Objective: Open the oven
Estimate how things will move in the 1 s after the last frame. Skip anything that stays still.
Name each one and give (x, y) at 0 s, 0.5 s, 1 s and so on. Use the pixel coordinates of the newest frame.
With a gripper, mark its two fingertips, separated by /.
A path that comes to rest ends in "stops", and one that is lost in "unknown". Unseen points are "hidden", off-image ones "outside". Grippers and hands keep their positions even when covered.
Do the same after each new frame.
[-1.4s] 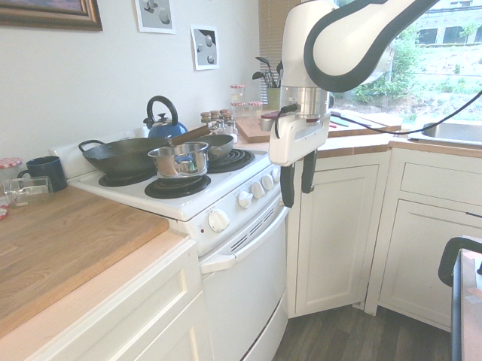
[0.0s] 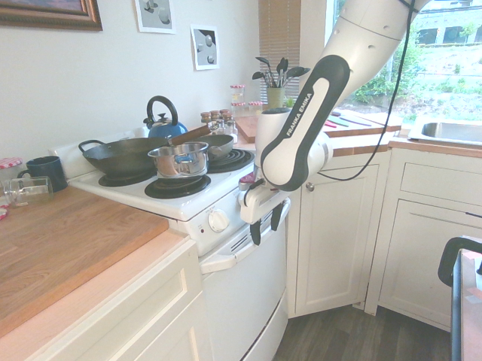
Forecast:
robot gripper with black fingers: (258, 244)/(274, 230) (246, 244)/(262, 230) (261, 250)/(276, 235)

